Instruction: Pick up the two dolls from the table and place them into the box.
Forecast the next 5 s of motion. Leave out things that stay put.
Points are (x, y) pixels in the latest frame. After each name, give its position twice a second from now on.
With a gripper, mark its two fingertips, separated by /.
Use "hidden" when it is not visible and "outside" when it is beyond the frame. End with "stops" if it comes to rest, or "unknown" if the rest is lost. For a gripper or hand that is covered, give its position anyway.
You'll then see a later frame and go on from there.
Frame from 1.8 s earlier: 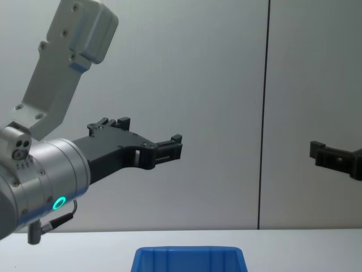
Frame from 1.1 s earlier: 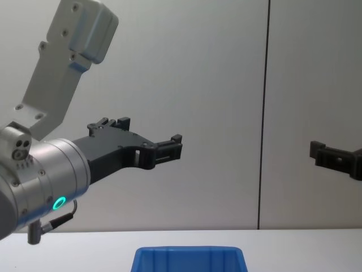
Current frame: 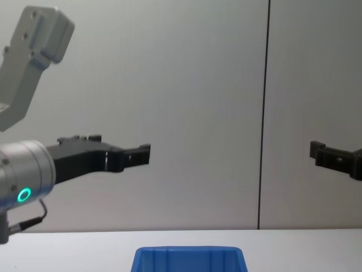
brown toy lion: hidden hidden hidden hidden hidden hidden hidden hidden (92, 241) (116, 218) (170, 256)
left gripper: (96, 141)/(145, 151) (83, 188)/(131, 194) (67, 242)/(114, 246) outside outside outside outside outside outside (106, 210)/(125, 214) (148, 179)/(175, 182)

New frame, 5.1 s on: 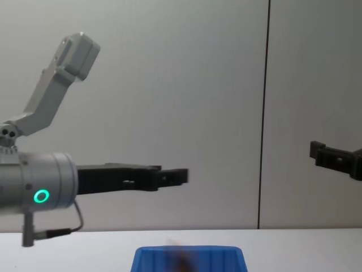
left gripper: (157, 173)/(184, 176) (170, 163)/(209, 168) (146, 156)/(186, 167) (113, 149)/(156, 165) (77, 140)/(123, 161) (61, 135)/(108, 158) (55, 132)/(103, 156) (50, 130)/(98, 155) stops
right gripper: (315, 150)/(361, 141) (315, 150)/(361, 141) (315, 150)/(361, 141) (319, 153)/(361, 144) (342, 175)/(361, 167) outside outside outside outside outside outside

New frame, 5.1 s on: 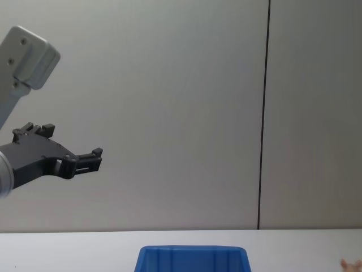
pink toy pig: (353, 269) (313, 243) (255, 213) hidden hidden hidden hidden hidden hidden hidden hidden
right gripper: outside (305, 248)/(328, 245) (249, 220)/(271, 217) (174, 210)/(213, 204) (153, 214)/(202, 203) (198, 228)/(248, 218) (257, 257)/(310, 249) outside outside outside outside

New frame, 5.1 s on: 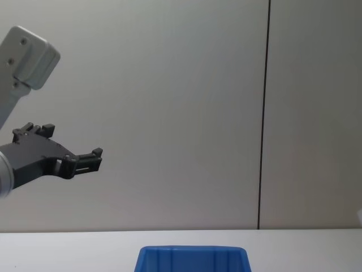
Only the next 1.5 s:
round blue toy: hidden hidden (258, 254) (209, 221)
right gripper: outside outside (251, 234)/(264, 232) (201, 198)/(219, 196)

